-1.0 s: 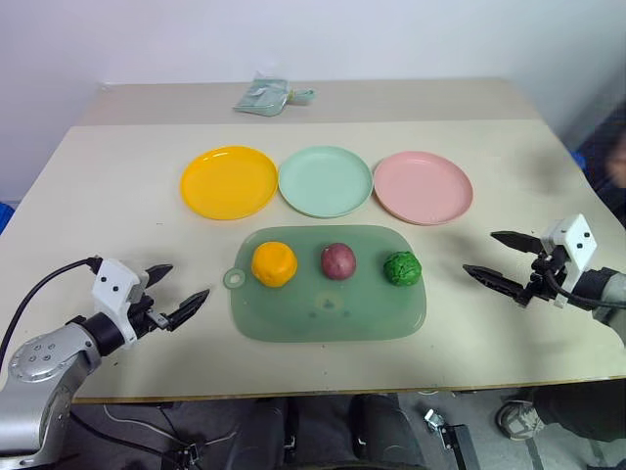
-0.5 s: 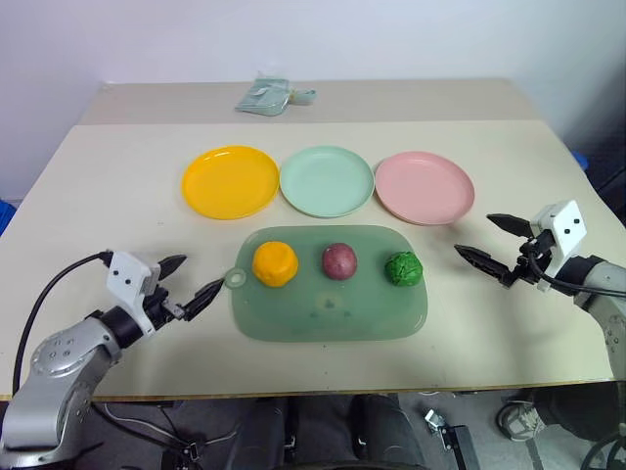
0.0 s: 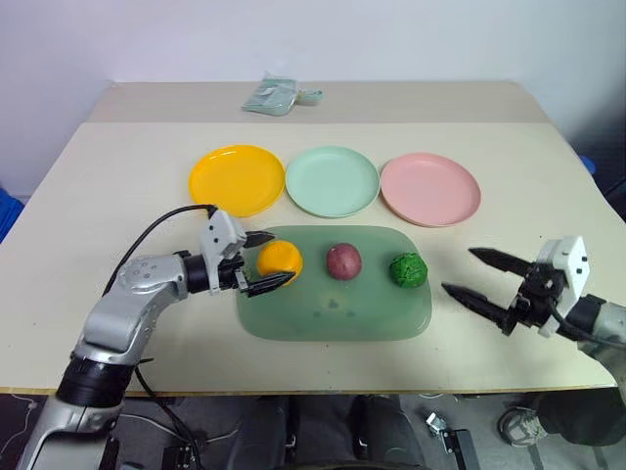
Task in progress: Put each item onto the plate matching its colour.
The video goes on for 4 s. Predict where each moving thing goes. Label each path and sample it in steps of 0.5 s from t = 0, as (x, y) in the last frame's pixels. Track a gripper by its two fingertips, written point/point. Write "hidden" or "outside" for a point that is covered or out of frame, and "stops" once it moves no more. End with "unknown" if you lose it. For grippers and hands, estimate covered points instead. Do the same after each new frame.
yellow-orange fruit: (280, 262) (273, 237) (228, 181) (217, 183) stops
reddish-purple round fruit: (340, 261) (340, 261) (340, 261) (340, 261) (374, 234) (407, 207) (427, 191) stops
green toy cabbage: (405, 269) (405, 269) (405, 269) hidden hidden hidden (397, 266) (359, 233) (320, 199)
left gripper: (276, 236)/(295, 273) (266, 214)/(291, 243) (221, 168)/(250, 178) (231, 199)/(259, 234) (253, 221)/(279, 260) (275, 242)/(298, 285) (281, 252)/(304, 296) (240, 245)/(270, 282) (200, 237)/(236, 267)
right gripper: (468, 250)/(441, 284) (430, 246)/(406, 289) (382, 213)/(355, 253) (350, 240)/(331, 280) (371, 238)/(352, 279) (392, 237)/(374, 277) (396, 242)/(381, 275) (393, 202)/(372, 237) (389, 163)/(363, 199)

